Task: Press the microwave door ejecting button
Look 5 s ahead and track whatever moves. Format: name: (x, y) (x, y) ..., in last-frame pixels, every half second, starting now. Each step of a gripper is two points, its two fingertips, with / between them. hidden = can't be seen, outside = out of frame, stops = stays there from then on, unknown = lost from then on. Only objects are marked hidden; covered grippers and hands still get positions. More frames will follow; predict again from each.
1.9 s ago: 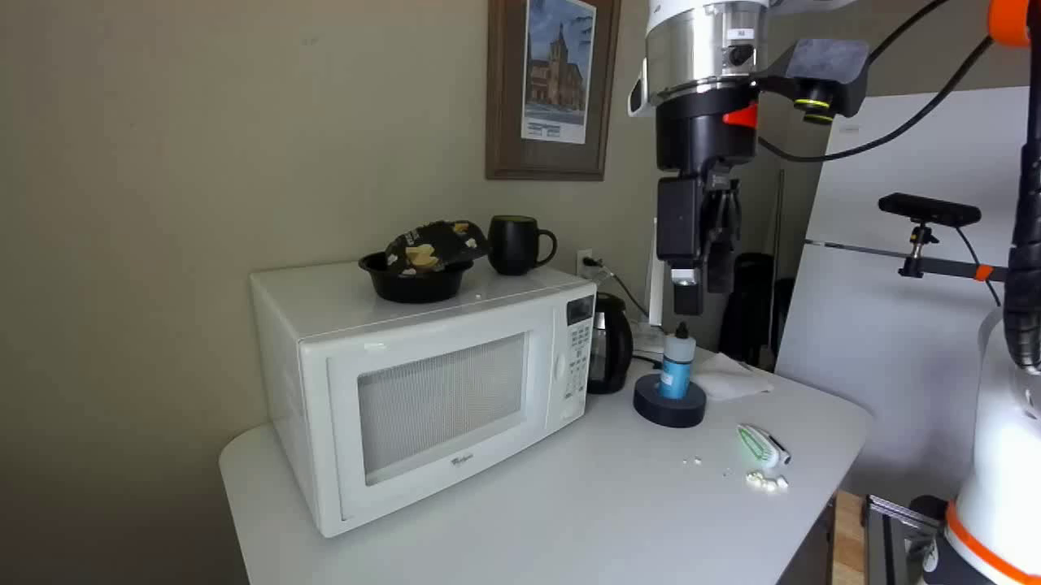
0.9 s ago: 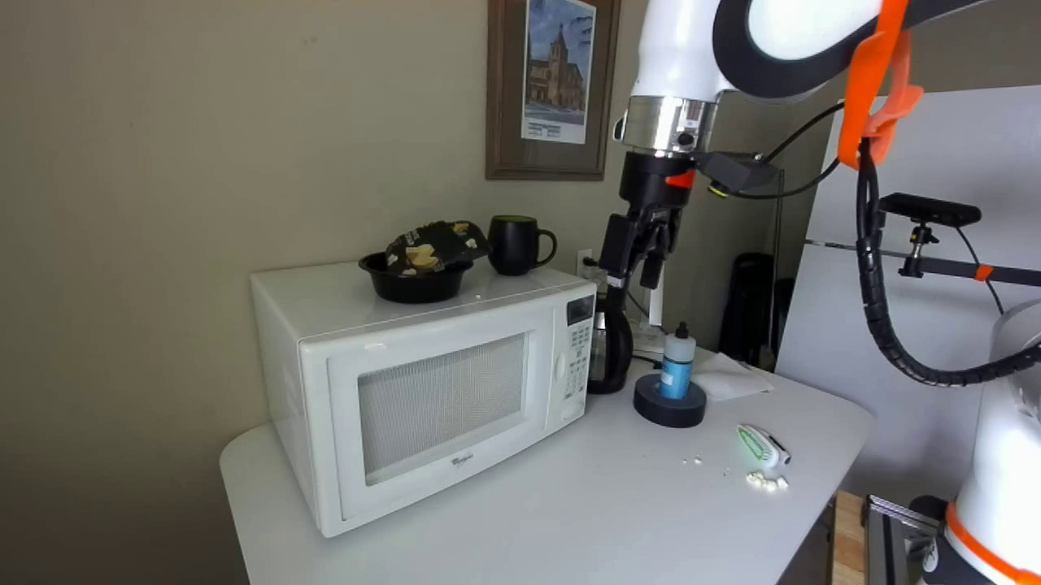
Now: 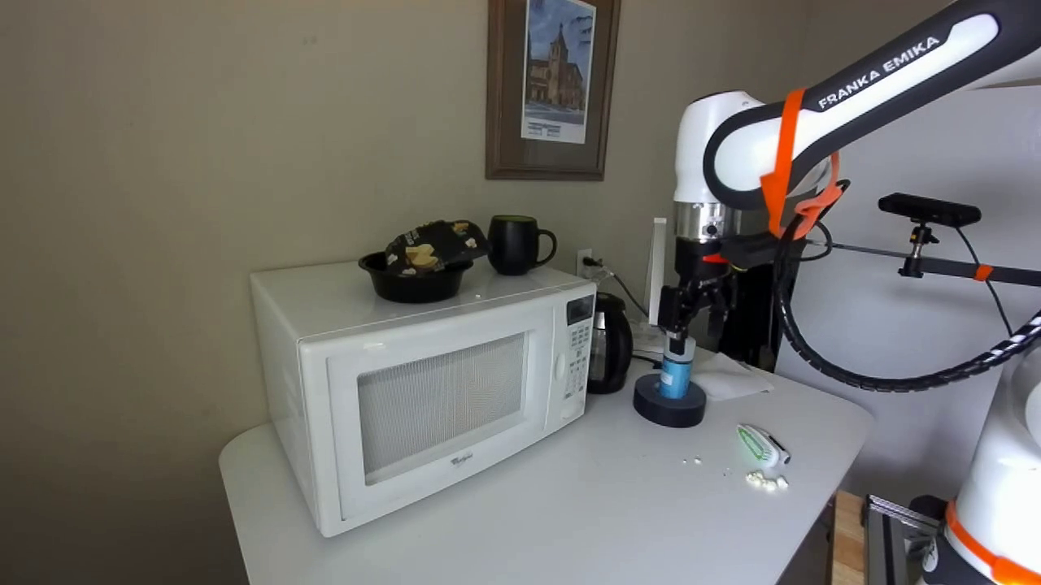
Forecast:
gripper: (713, 338)/(678, 353) (718, 340)/(684, 358) (702, 352)/(675, 369) (686, 380)/(659, 394) (661, 411)/(633, 427) (656, 411)/(627, 427) (627, 417)/(611, 425) (601, 425)/(601, 425) (598, 422)/(598, 423) (591, 426)/(591, 426) (577, 423)/(576, 423)

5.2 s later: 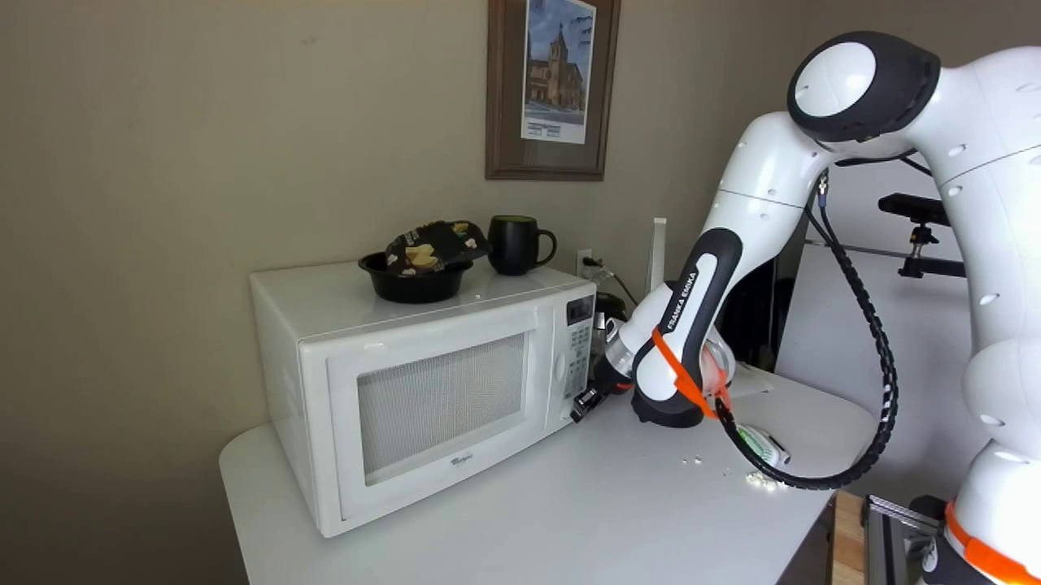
white microwave door: (441, 403) (442, 404) (443, 405) (445, 407) (449, 412) (455, 416) (460, 420) (463, 423) (466, 425) (469, 429) (475, 440)
gripper: (574, 419)/(574, 420) (572, 419)/(572, 419) (569, 417)/(569, 417) (588, 425)/(588, 425) (656, 431)/(656, 432) (687, 401)/(687, 402) (672, 329)/(668, 334) (652, 287)/(644, 300) (630, 305)/(640, 316) (614, 344)/(643, 351) (620, 371)/(661, 372)

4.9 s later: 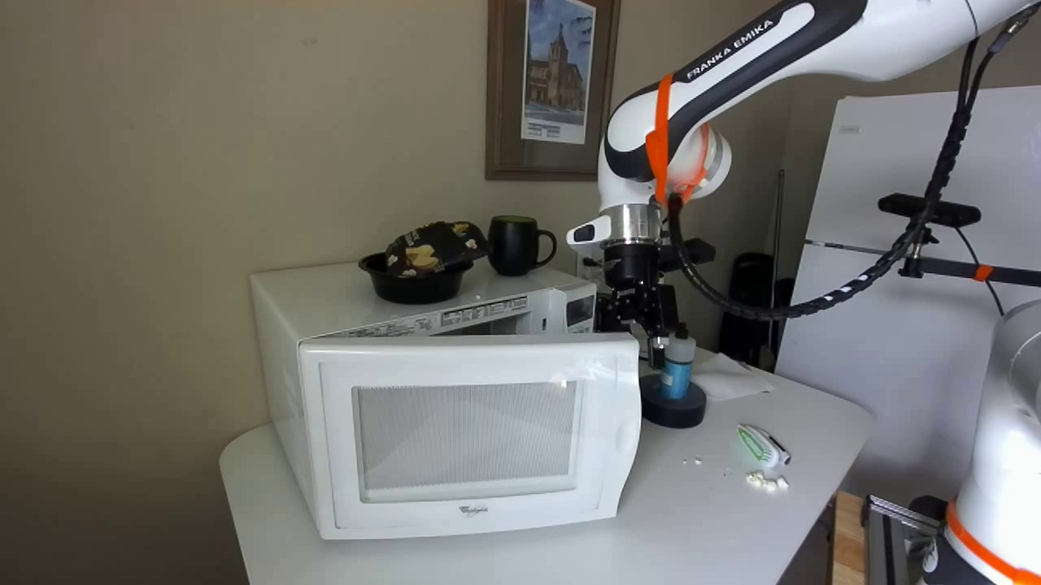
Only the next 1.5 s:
white microwave door: (473, 437) (481, 458) (481, 484) (463, 501)
gripper: (618, 367)/(657, 369) (641, 394)/(693, 385) (626, 368)/(679, 363) (597, 321)/(620, 328)

